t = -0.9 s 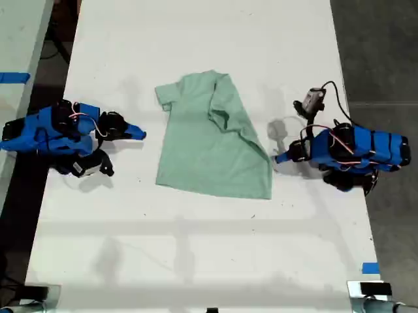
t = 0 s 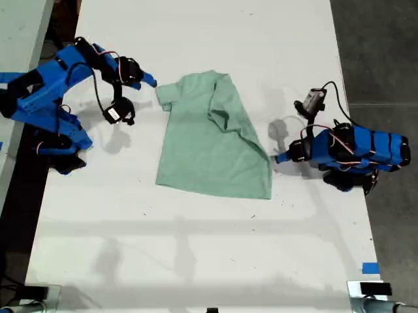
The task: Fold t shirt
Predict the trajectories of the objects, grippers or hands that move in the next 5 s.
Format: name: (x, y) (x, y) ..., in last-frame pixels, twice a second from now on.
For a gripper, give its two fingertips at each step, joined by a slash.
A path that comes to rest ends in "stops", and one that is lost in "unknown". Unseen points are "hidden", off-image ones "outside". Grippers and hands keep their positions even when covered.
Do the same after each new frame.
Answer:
robot's left gripper: (146, 80)/(154, 78) (169, 86)/(178, 85) (153, 98)/(153, 98) (180, 83)/(181, 83) (203, 102)/(212, 103) (158, 105)/(158, 105) (144, 141)/(144, 141) stops

